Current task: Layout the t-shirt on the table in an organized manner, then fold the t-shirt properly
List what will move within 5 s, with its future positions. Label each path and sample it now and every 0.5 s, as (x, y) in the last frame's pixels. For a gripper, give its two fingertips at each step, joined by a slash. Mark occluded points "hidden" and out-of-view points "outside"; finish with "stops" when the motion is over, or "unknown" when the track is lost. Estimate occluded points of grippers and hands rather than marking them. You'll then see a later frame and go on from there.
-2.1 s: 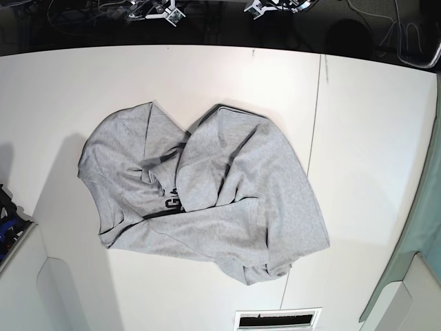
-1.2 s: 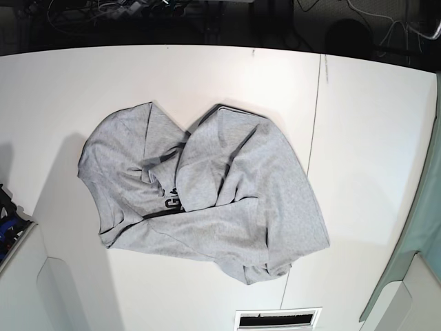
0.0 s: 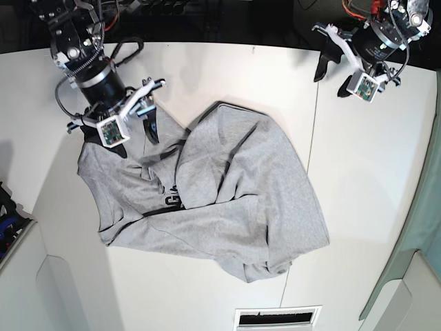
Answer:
grey t-shirt: (209, 192) (209, 192) (209, 192) (209, 192) (214, 196) (208, 202) (195, 201) (205, 201) (213, 208) (209, 202) (209, 204)
robot's left gripper: (330, 97)/(306, 82) (303, 140)/(281, 127) (280, 139)/(258, 129) (263, 131)/(244, 125) (295, 154)/(294, 153) (313, 186)/(312, 184) (347, 225)/(345, 224) (406, 273)/(404, 273) (363, 253)/(361, 253) (362, 237)/(344, 236) (376, 176)/(359, 176)
robot's right gripper: (162, 142)/(137, 154) (188, 177)/(164, 189) (193, 177)/(180, 184) (190, 179)/(183, 182) (150, 208)/(149, 209) (92, 209)/(90, 209) (36, 235)/(35, 235) outside (69, 300)/(68, 300) (92, 275)/(66, 271) (67, 186)/(44, 181)

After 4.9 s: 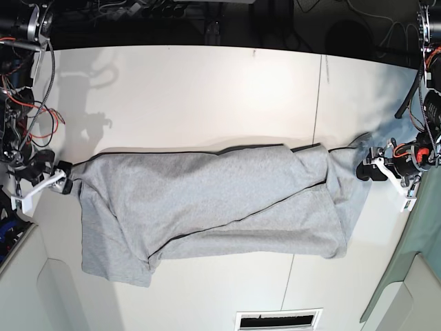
grey t-shirt: (209, 204) (209, 204) (204, 195) (199, 184) (196, 177) (196, 175) (196, 173) (197, 172) (199, 174) (196, 177) (196, 177)
robot's left gripper: (371, 180)/(354, 179) (372, 170)/(353, 171) (349, 161)/(348, 160) (393, 214)/(392, 213) (361, 185)/(360, 184) (352, 170)/(349, 168) (352, 177)/(338, 171) (351, 177)/(337, 170) (353, 176)/(339, 169) (353, 167)/(339, 161) (344, 156)/(330, 148)
robot's right gripper: (71, 197)/(47, 191) (81, 181)/(59, 177) (96, 175)/(95, 175) (34, 202)/(32, 202) (53, 237)/(44, 235) (56, 201)/(40, 195) (79, 159)/(61, 153) (84, 182)/(84, 182) (95, 266)/(95, 266) (224, 248)/(204, 259) (161, 228)/(140, 235)

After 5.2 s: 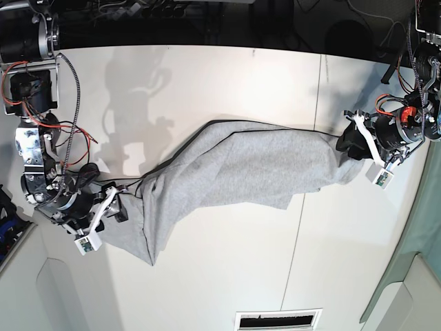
grey t-shirt: (196, 177) (196, 178) (196, 180) (196, 181) (196, 181) (196, 181) (196, 181) (196, 181) (191, 184) (188, 190) (188, 192)
robot's left gripper: (343, 156)/(330, 149) (343, 157)/(329, 149) (343, 157)/(329, 150) (344, 157)/(330, 149) (344, 157)/(330, 149) (344, 157)/(330, 149) (343, 145)/(330, 137) (343, 148)/(330, 140) (341, 148)/(328, 140) (346, 149)/(332, 141) (345, 148)/(332, 140)
robot's right gripper: (131, 219)/(111, 228) (142, 195)/(124, 210) (137, 208)/(128, 215) (133, 249)/(126, 254) (139, 232)/(126, 242) (120, 217)/(117, 219) (119, 280)/(118, 280) (143, 209)/(125, 221) (134, 227)/(133, 228) (131, 274)/(130, 275) (91, 303)/(66, 307)

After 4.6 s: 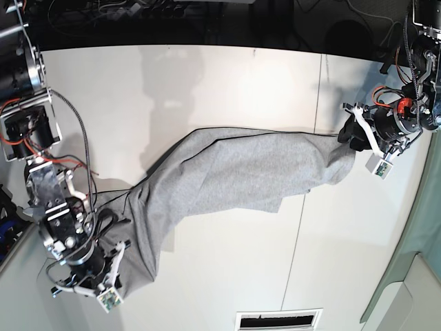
grey t-shirt: (187, 191) (188, 192) (188, 192) (188, 192) (192, 192) (186, 175) (181, 161) (181, 161) (181, 161) (181, 161) (184, 162)
robot's left gripper: (345, 148)/(332, 141) (345, 147)/(332, 139) (346, 147)/(332, 140) (345, 146)/(332, 138) (345, 141)/(332, 134) (345, 141)/(332, 133) (342, 136)/(329, 129) (340, 137)/(327, 129) stops
robot's right gripper: (117, 294)/(115, 295) (89, 285)/(64, 288) (129, 204)/(105, 208) (128, 203)/(107, 199) (137, 213)/(132, 213) (136, 192)/(135, 192) (119, 151)/(108, 149) (112, 182)/(99, 181) (105, 173)/(86, 168) (110, 167)/(92, 161) (125, 171)/(108, 166)

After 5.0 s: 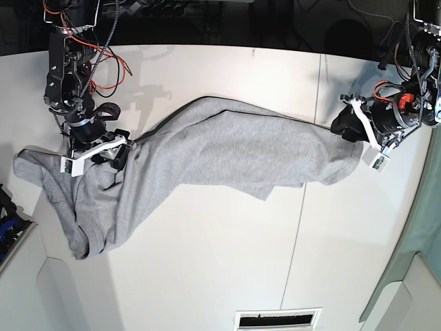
grey t-shirt: (184, 162) (184, 162) (183, 163) (183, 163) (182, 162) (176, 153) (162, 133) (158, 128) (157, 126) (159, 127) (161, 128)
robot's left gripper: (338, 139)/(325, 131) (338, 139)/(325, 131) (338, 138)/(325, 131) (338, 138)/(325, 131) (340, 138)/(327, 130) (339, 138)/(326, 130) (339, 137)/(326, 129) (330, 144)/(317, 134) (232, 125)/(221, 107) (152, 78)/(141, 61) (147, 68)/(137, 53)
robot's right gripper: (125, 171)/(108, 166) (122, 197)/(105, 192) (125, 185)/(108, 180) (114, 187)/(113, 187) (112, 210)/(111, 210) (69, 168)/(68, 168) (49, 94)/(48, 94) (62, 94)/(51, 90) (10, 162)/outside outside (23, 171)/(10, 160)

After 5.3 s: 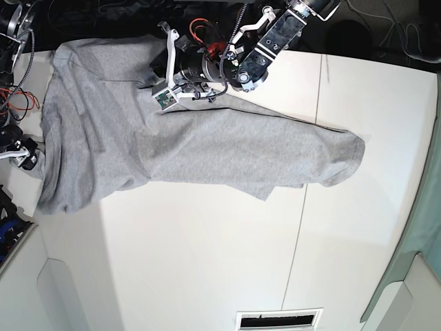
grey t-shirt: (161, 128) (161, 128) (169, 132) (179, 137) (184, 139) (183, 136) (181, 136) (173, 136) (153, 133) (143, 130) (143, 128)
robot's left gripper: (152, 68)/(147, 61) (155, 70)/(155, 69) (181, 93)/(180, 92) (225, 104)/(225, 103) (233, 91)/(233, 90) (230, 84)/(228, 79) (225, 87)/(219, 71) (231, 134)/(223, 116) (298, 174)/(284, 164) (338, 196)/(323, 188) (321, 189)/(307, 184)
robot's right gripper: (36, 169)/(23, 158) (26, 176)/(26, 175) (16, 211)/(16, 211) (4, 231)/(3, 230) outside (23, 186)/(15, 174) (73, 155)/(59, 149) (83, 150)/(82, 149) (21, 145)/(21, 144) (13, 106)/(12, 106) (17, 105)/(16, 105)

